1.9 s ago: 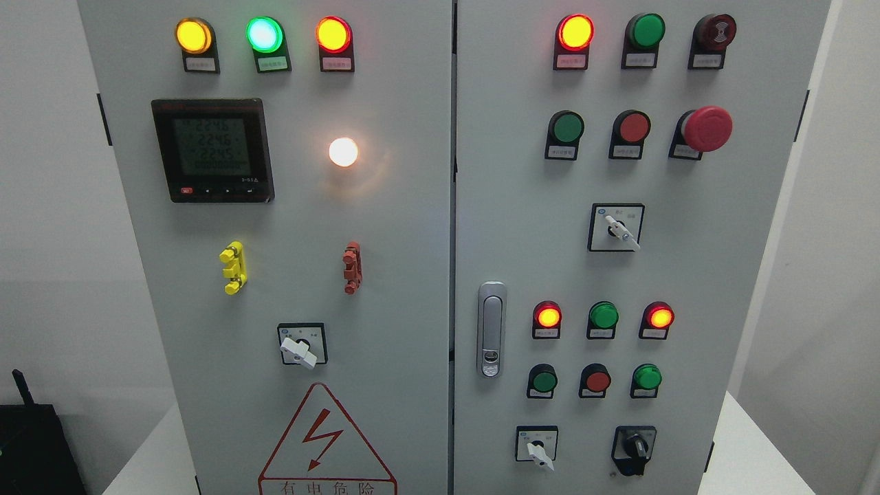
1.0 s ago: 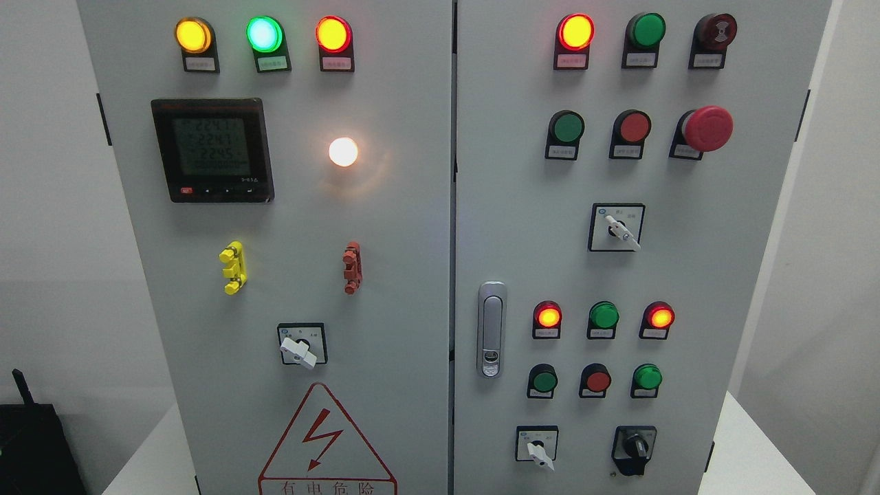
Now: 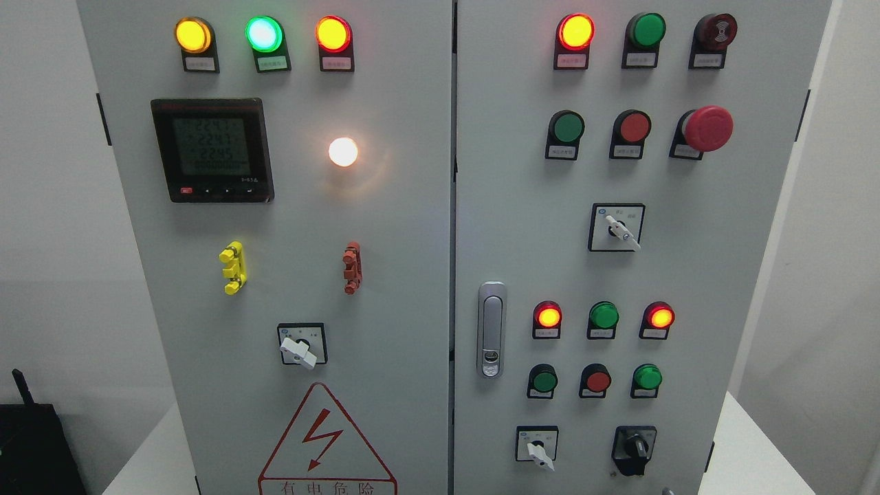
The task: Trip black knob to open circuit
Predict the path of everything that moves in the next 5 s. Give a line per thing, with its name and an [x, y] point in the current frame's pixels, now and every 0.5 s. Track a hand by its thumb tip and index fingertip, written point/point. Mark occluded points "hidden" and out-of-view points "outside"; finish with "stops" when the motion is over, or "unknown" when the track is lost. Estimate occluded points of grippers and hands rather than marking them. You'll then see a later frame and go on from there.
robot hand: [663, 494]/[667, 491] [656, 494]/[660, 483] [650, 494]/[654, 475] [643, 494]/[648, 468] [643, 494]/[647, 467] [642, 494]/[646, 467] [640, 494]/[645, 468] [639, 494]/[643, 469] stops

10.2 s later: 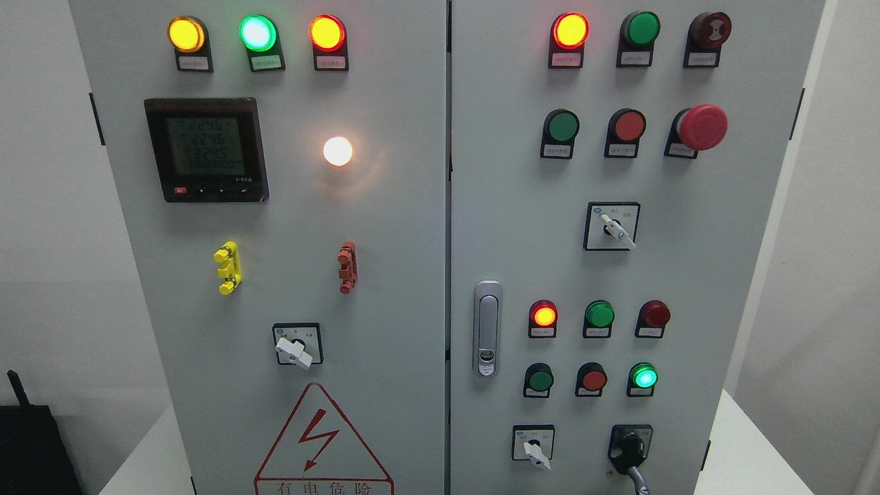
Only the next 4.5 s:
robot hand: [627, 494]/[631, 470] [629, 494]/[633, 470] [632, 494]/[636, 470] [634, 494]/[638, 470] [639, 494]/[643, 468] [643, 494]/[647, 465] [648, 494]/[652, 465] [661, 494]/[665, 473] outside outside

